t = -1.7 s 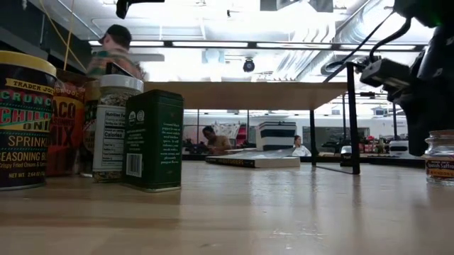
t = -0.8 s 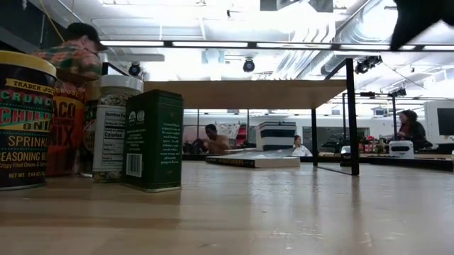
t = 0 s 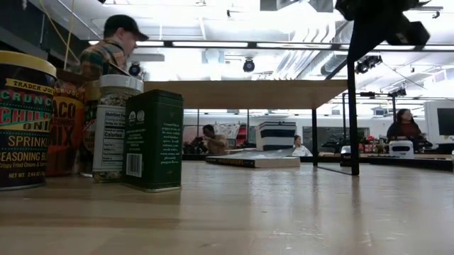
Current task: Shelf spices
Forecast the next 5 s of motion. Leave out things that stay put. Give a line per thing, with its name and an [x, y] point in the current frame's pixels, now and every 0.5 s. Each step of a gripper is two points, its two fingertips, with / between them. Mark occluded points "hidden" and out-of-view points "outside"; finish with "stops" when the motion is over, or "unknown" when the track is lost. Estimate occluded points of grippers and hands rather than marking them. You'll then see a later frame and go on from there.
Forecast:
green spice tin: [152, 140] [152, 140] [152, 140] [152, 140] [152, 140] [152, 140] [152, 140] [153, 140] [158, 123] [176, 36] [176, 28]
robot's left gripper: outside outside outside outside outside [183, 8]/outside [196, 49]/[152, 26] [189, 106]/[141, 97] [174, 127]/[154, 125] outside [176, 29]/[184, 26]
robot's right gripper: [352, 60]/[352, 60] [343, 52]/[343, 52] [390, 18]/[390, 18] [376, 28]/[376, 28] [362, 17]/[362, 17] outside outside/[344, 4] outside/[348, 12] outside/[354, 17] outside/[365, 31] [360, 3]/[369, 38]

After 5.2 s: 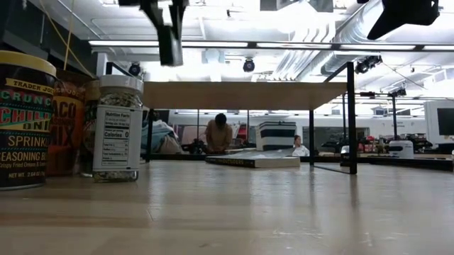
green spice tin: [170, 45] [156, 63] stops
robot's left gripper: [169, 39]/[178, 38] [153, 60]/[164, 60] [144, 62]/[172, 63] [133, 9]/outside outside outside outside outside [55, 23]/outside [57, 65]/outside [45, 98]/outside
robot's right gripper: [361, 4]/[370, 38] [361, 4]/[370, 39] [363, 3]/[372, 38] [370, 3]/[377, 39] outside/[358, 24] outside/[334, 11] outside outside/[377, 13] outside/[361, 19] outside/[354, 24] outside/[348, 28]

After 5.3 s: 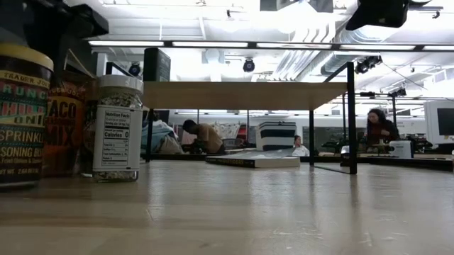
yellow-lidded chili onion seasoning canister: [13, 116] [66, 92] [119, 67] [172, 43] [176, 51] [178, 57] stops
robot's left gripper: [49, 89]/outside outside outside [169, 33]/[177, 25] [176, 39]/[184, 32] [187, 33]/[194, 24] outside [186, 42]/[186, 42] [182, 65]/[182, 65] [160, 19]/[157, 16] [148, 47]/[110, 29]
robot's right gripper: outside/[348, 28] outside/[349, 28] outside/[350, 30] outside/[349, 30] outside/[347, 31] outside/[346, 29] outside/[342, 31] outside/[339, 31] outside/[339, 31] outside/[339, 31] outside/[344, 33]

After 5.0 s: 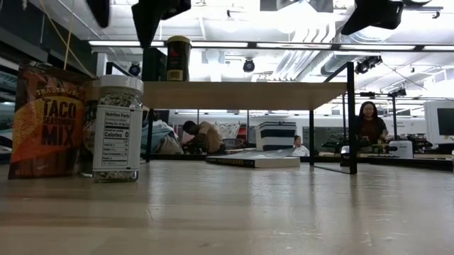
white-lidded bagel seasoning jar: [118, 129] [118, 129] [118, 129] [144, 90] [171, 50] [189, 29] [195, 35] [200, 41] [203, 48] [202, 59] [201, 61]
robot's left gripper: [148, 47]/[110, 29] [154, 83]/[104, 72] [148, 93]/[97, 82] [135, 122]/[82, 117] [135, 106]/[97, 103] outside outside [207, 29]/[203, 26] [208, 44]/[204, 39] [211, 53]/[205, 49] [209, 48]/[203, 44]
robot's right gripper: outside/[344, 33] outside/[344, 34] outside/[344, 34] outside/[346, 36] [346, 2]/[349, 39] outside/[371, 37] outside/[374, 22] outside/[368, 12] outside/[362, 6] stops

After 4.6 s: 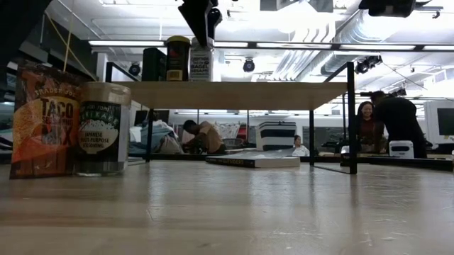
robot's left gripper: [211, 52]/[205, 48] [209, 46]/[203, 41] [199, 15]/[196, 4] [110, 45]/[87, 27] [111, 83]/[116, 69] [107, 98]/[114, 89] [123, 82]/[130, 71] [145, 53]/[149, 39] [147, 59]/[152, 41] [135, 64]/[138, 39] [113, 98]/[119, 85]
robot's right gripper: outside/[363, 6] outside/[362, 7] outside/[361, 7] outside/[362, 8] outside/[359, 10] outside/[348, 16] stops

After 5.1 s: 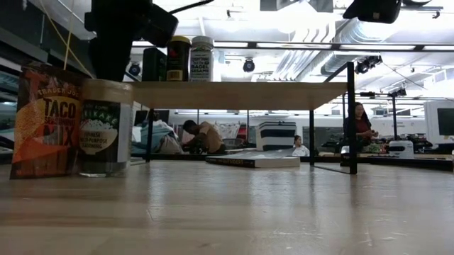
yellow-lidded chili onion seasoning canister: [178, 60] [178, 60] [178, 60] [178, 60] [178, 60] [178, 60] [178, 60] [174, 60] [169, 59] stops
furikake seasoning jar: [106, 128] [100, 130] [101, 130] [110, 120] [154, 74] [199, 28] [227, 15] [228, 46] [226, 60] stops
orange taco seasoning packet: [50, 121] [48, 122] [49, 122] [48, 122] [45, 121] [41, 121] stops
robot's left gripper: [109, 100]/[115, 86] [114, 101]/[119, 92] [107, 100]/[107, 95] [109, 110]/[104, 108] [102, 114]/[100, 116] [155, 12]/outside outside [223, 41]/[222, 37] [224, 43]/[222, 37] outside outside
robot's right gripper: outside/[346, 16] outside/[345, 17] outside/[345, 17] outside/[345, 17] outside/[345, 17] outside/[356, 9] outside outside outside outside outside

